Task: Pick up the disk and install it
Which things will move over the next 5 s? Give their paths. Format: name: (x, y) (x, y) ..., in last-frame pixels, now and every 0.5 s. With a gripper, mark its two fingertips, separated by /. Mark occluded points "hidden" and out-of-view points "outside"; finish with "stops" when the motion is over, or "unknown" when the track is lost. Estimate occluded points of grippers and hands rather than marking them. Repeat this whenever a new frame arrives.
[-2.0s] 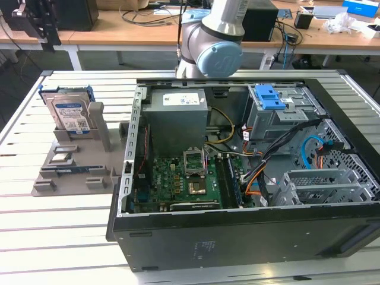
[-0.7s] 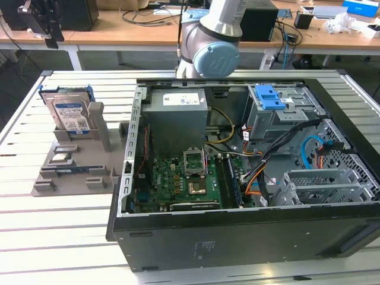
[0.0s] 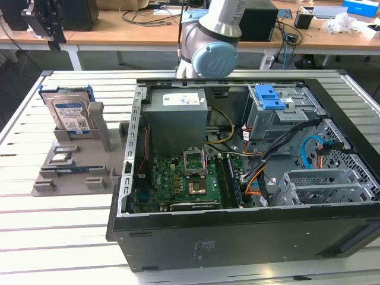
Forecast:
black two-finger gripper: (55, 50)/(62, 43) (52, 55)/(59, 48) (48, 60)/(55, 53) (44, 65)/(51, 58) (41, 69)/(48, 63) (38, 75)/(46, 68) (39, 80)/(47, 73) (42, 84)/(50, 76) (46, 88)/(52, 80) (49, 92)/(55, 83) (51, 96)/(58, 87)

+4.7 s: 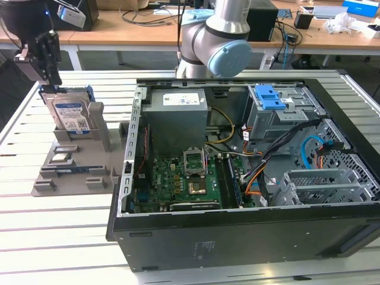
black two-finger gripper: (50, 93)/(56, 85) (52, 98)/(59, 89) (55, 102)/(61, 94) (56, 105)/(62, 97) (57, 108)/(62, 100) (58, 110)/(62, 103) stops

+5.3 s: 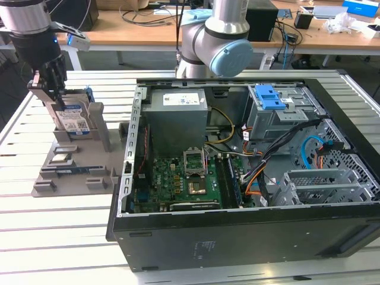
hard disk in blue caddy: (70, 113) (69, 110) (69, 107) (67, 103) (66, 100) (65, 97) (64, 94) (63, 91) (61, 87) (60, 83) (58, 79)
black two-finger gripper: (59, 111)/(62, 106) (57, 107)/(61, 102) (56, 104)/(59, 98) (54, 100)/(58, 94) (53, 97)/(56, 92) (51, 94)/(54, 89) (49, 90)/(53, 85) (48, 87)/(52, 81) (46, 83)/(50, 77) (44, 78)/(48, 73) (42, 73)/(46, 68)

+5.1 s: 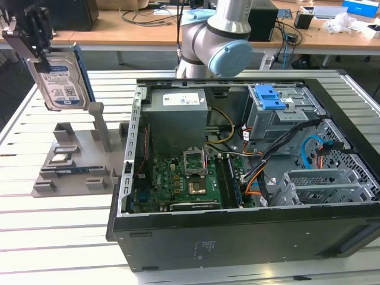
hard disk in blue caddy: (58, 78) (56, 71) (54, 64) (52, 58) (49, 48) (46, 39) (43, 29) (40, 20) (38, 14) (36, 11) (34, 7)
black two-finger gripper: (42, 72)/(46, 67) (39, 64)/(43, 59) (36, 57)/(40, 52) (33, 50)/(37, 45) (28, 40)/(32, 35) (24, 30)/(29, 26) (19, 19)/(24, 14) (15, 8)/(20, 4) outside outside outside

